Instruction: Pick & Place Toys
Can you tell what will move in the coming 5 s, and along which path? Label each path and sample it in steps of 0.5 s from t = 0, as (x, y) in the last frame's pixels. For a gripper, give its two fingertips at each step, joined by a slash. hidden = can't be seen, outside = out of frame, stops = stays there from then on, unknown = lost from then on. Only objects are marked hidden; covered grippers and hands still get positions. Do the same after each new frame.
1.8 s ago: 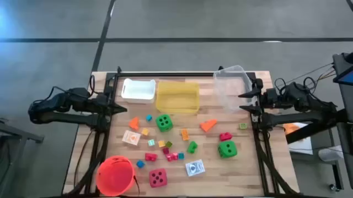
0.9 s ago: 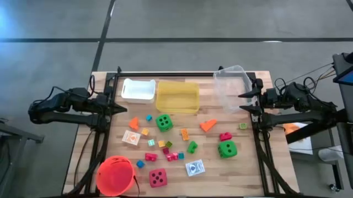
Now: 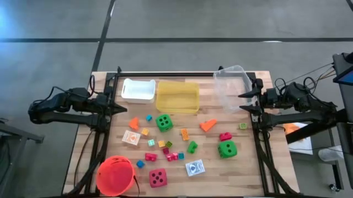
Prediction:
large green die: (164, 123) (164, 123) (164, 123) (164, 123) (164, 123) (164, 123) (165, 123) (166, 124) (168, 127) (169, 124) (171, 120)
robot's left gripper: (128, 110)/(128, 110) (128, 110)/(128, 110) (128, 108)/(128, 108) (141, 103)/(141, 103) (151, 106)/(153, 107) (155, 111)/(160, 117) (158, 115)/(163, 122) (161, 119)/(166, 127) (164, 126)/(167, 131) (164, 127)/(166, 130) (166, 122)/(167, 124)
robot's right gripper: (238, 106)/(237, 97) (237, 106)/(236, 97) (226, 103)/(225, 97) (219, 103)/(219, 96) (223, 102)/(222, 95) (223, 104)/(222, 97) (224, 109)/(222, 101) stops

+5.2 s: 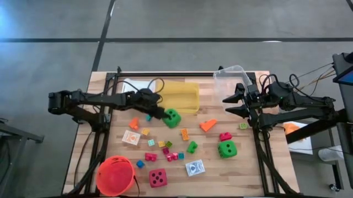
large green die: (172, 118) (170, 99) (169, 97) (168, 99) (167, 99) (167, 99) stops
robot's left gripper: (167, 115)/(169, 116) (163, 97)/(167, 96) (164, 96)/(167, 96) (163, 98)/(166, 98) (161, 99)/(165, 99) (162, 100)/(165, 99) (161, 100)/(167, 99) (160, 96)/(168, 96) (148, 106)/(156, 111) (144, 112)/(151, 118) (145, 116)/(151, 122)

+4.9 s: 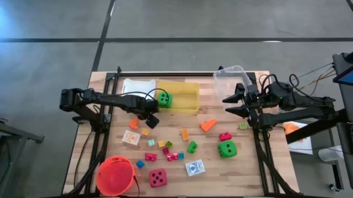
small blue block: hidden hidden hidden (165, 112) (168, 108) (174, 101) (174, 95) stops
robot's left gripper: (145, 116)/(151, 121) (147, 117)/(152, 122) (149, 120)/(151, 122) (153, 115)/(155, 116) (174, 105)/(175, 105) (175, 102)/(176, 101) (177, 97)/(177, 96) stops
robot's right gripper: (225, 109)/(222, 102) (225, 109)/(222, 102) (225, 109)/(222, 102) (221, 108)/(219, 101) (203, 106)/(202, 102) (186, 109)/(187, 100) (178, 102)/(181, 93) (179, 100)/(182, 91) (179, 107)/(180, 98) (180, 105)/(181, 96) (180, 106)/(181, 94)

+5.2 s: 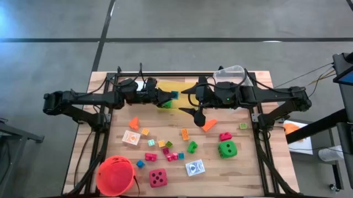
small blue block: (174, 95) (174, 95) (174, 95) (174, 95) (174, 95) (176, 95) (181, 93) (188, 91) hidden hidden hidden
robot's left gripper: (177, 97)/(176, 96) (177, 96)/(176, 95) (176, 96)/(176, 95) (176, 96)/(176, 95) (176, 96)/(176, 96) (176, 96)/(175, 95) (176, 95)/(174, 93) (164, 93)/(164, 92) (156, 98)/(157, 97) stops
robot's right gripper: (179, 108)/(182, 93) (177, 104)/(181, 88) (172, 106)/(176, 89) (172, 101)/(175, 89) (172, 99)/(173, 93) (171, 100)/(172, 94) (174, 98)/(175, 92) (193, 89)/(195, 85) (223, 85)/(228, 83) (230, 93)/(234, 91) (221, 101)/(224, 99)

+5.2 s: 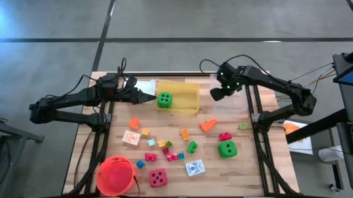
robot's right gripper: (215, 98)/(219, 96) (220, 92)/(223, 89) (222, 94)/(223, 90) (224, 97)/(225, 93) (224, 100)/(225, 96) (224, 104)/(225, 100) (224, 104)/(225, 101) (223, 105)/(225, 101) (223, 106)/(226, 100) (221, 105)/(226, 96) (226, 101)/(233, 93)

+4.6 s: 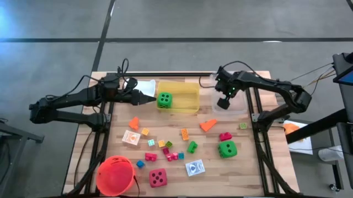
robot's right gripper: (221, 103)/(226, 94) (226, 101)/(234, 94) (234, 124)/(239, 113) (237, 125)/(240, 119) (234, 114)/(235, 113) (235, 119)/(235, 119) (241, 130)/(242, 127) (239, 128)/(242, 122) (238, 126)/(244, 122) (238, 129)/(242, 123) (234, 126)/(239, 121)

